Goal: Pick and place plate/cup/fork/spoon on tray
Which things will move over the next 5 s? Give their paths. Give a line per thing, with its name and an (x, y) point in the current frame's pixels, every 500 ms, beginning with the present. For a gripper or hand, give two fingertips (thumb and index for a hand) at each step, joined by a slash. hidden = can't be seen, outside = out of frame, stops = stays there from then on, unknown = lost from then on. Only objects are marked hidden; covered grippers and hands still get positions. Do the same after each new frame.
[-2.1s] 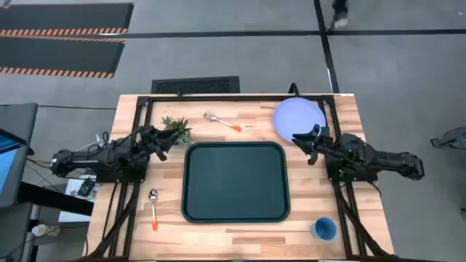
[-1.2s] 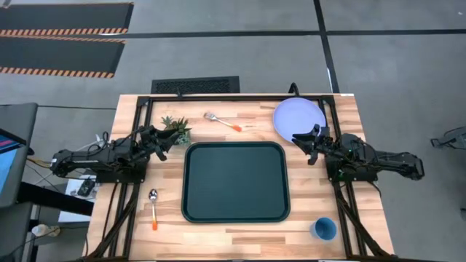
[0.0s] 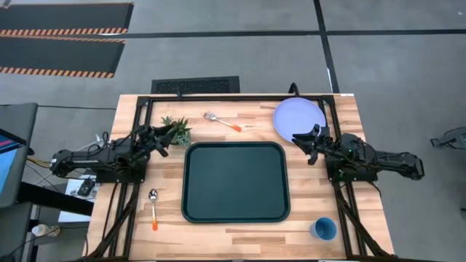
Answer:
hand on the left: outside outside outside outside outside outside (372, 70)/(371, 78) (355, 56)/(357, 64) outside outside outside
robot's left gripper: (173, 126)/(177, 130) (171, 123)/(172, 124) (173, 116)/(173, 118) (202, 103)/(211, 113) (235, 103)/(241, 113) (231, 108)/(237, 118) (231, 108)/(236, 118) (232, 109)/(237, 119) (234, 114)/(238, 124) stops
robot's right gripper: (291, 140)/(292, 136) (292, 139)/(292, 135) (298, 125)/(299, 123) (304, 118)/(307, 114) (300, 114)/(306, 109) (309, 162)/(313, 158) (332, 196)/(336, 191) (334, 216)/(339, 204) (328, 218)/(333, 208) (328, 222)/(332, 212) (330, 229)/(333, 218)

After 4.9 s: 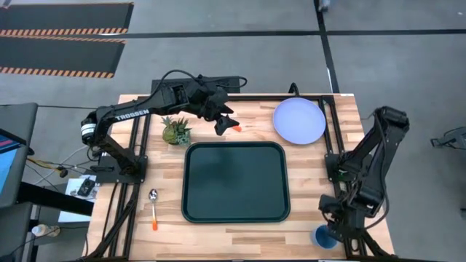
blue cup: (324, 237) (325, 236) (321, 231) (310, 203) (285, 166) (274, 163) (265, 161) (265, 161) (265, 161) (264, 161) (261, 159)
robot's left gripper: (233, 113)/(238, 123) (233, 114)/(238, 124) (233, 114)/(239, 124) (221, 91)/(226, 103) (214, 109)/(220, 117) (214, 109)/(220, 118) (214, 110)/(220, 118) (222, 110)/(228, 118) (257, 127)/(261, 139) (260, 143)/(263, 155) (258, 145)/(260, 152)
robot's right gripper: (330, 229)/(333, 218) (328, 228)/(331, 220) (325, 223)/(325, 223) (316, 194)/(316, 194) (291, 159)/(291, 158) (268, 152)/(269, 151) (266, 156)/(266, 153) (266, 146)/(268, 137) (288, 136)/(292, 129) stops

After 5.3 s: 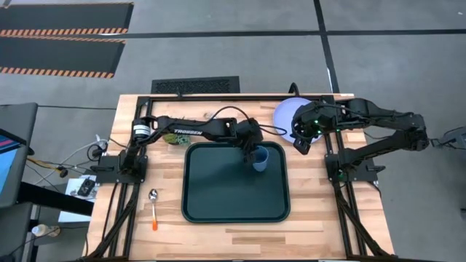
blue cup: (259, 159) (228, 143) (200, 149) stops
robot's left gripper: (257, 148)/(257, 148) (224, 133)/(224, 133) (196, 141)/(196, 141) (194, 144)/(194, 144) (192, 141)/(196, 145) (194, 135)/(201, 141) (192, 130)/(199, 137) (183, 128)/(191, 133) (182, 128)/(190, 134) (197, 116)/(203, 123) (218, 116)/(220, 125)
robot's right gripper: (290, 136)/(294, 130) (291, 136)/(295, 130) (291, 136)/(294, 130) (291, 136)/(294, 130) (291, 136)/(294, 130) (285, 130)/(288, 124) (243, 119)/(248, 109) (232, 126)/(235, 118) (235, 128)/(238, 119) (252, 124)/(254, 115) (271, 113)/(274, 104)

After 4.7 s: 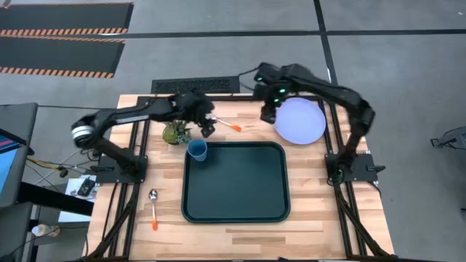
fork with orange handle: (222, 122) (222, 122) (223, 118) (224, 114) (228, 101) (240, 65) (232, 69) (232, 70) (234, 71) stops
robot's left gripper: (212, 113)/(216, 122) (221, 114)/(221, 123) (217, 118)/(216, 126) (215, 121)/(215, 121) (229, 105)/(229, 105) (246, 74)/(246, 74) (240, 74)/(240, 74) (240, 76)/(240, 77) (242, 78)/(242, 78) (243, 78)/(243, 79) (246, 76)/(246, 78)
robot's right gripper: (263, 118)/(266, 109) (274, 114)/(278, 104) (277, 119)/(280, 109) (276, 124)/(279, 114) (293, 114)/(298, 104) (287, 99)/(291, 92) (271, 85)/(270, 83) (257, 85)/(252, 84) (255, 87)/(250, 85) (253, 89)/(251, 89) (252, 90)/(252, 90)

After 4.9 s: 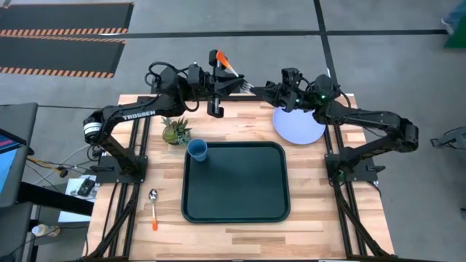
fork with orange handle: (234, 72) (246, 68) (268, 96) (269, 133) (254, 154) (244, 157) (239, 158) (238, 158) (243, 156) (252, 157) (260, 168)
robot's left gripper: (244, 77)/(244, 78) (256, 93)/(255, 100) (250, 96)/(251, 104) (243, 92)/(245, 95) (254, 119)/(255, 121) (255, 133)/(254, 137) (253, 137)/(253, 142) (253, 138)/(254, 141) (256, 139)/(256, 139) (264, 129)/(264, 129) (259, 148)/(259, 148)
robot's right gripper: (252, 90)/(252, 90) (268, 80)/(268, 80) (295, 93)/(295, 93) (300, 134)/(301, 134) (273, 141)/(273, 141) (262, 140)/(262, 139) (258, 139)/(258, 139) (256, 140)/(256, 140) (257, 139)/(257, 137) (294, 116)/(294, 110) (309, 112)/(310, 107)

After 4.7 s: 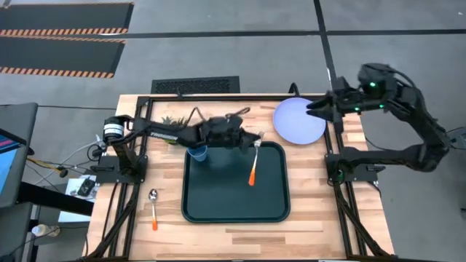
fork with orange handle: (256, 159) (264, 175) (269, 188) (265, 191) (261, 193) stops
robot's left gripper: (260, 137)/(260, 137) (273, 158)/(273, 159) (272, 166)/(272, 166) (266, 168)/(266, 168) (265, 172)/(265, 172) (262, 173)/(263, 174) (259, 169)/(263, 172) (255, 165)/(259, 169) (246, 158)/(247, 160) (240, 151)/(241, 151) (240, 153)/(240, 153)
robot's right gripper: (305, 113)/(305, 107) (309, 113)/(309, 107) (310, 117)/(311, 111) (310, 117)/(311, 111) (310, 116)/(311, 111) (310, 116)/(310, 111) (310, 116)/(310, 111) (302, 127)/(304, 123) (280, 158)/(280, 158) (270, 173)/(271, 173) (267, 175)/(267, 175)

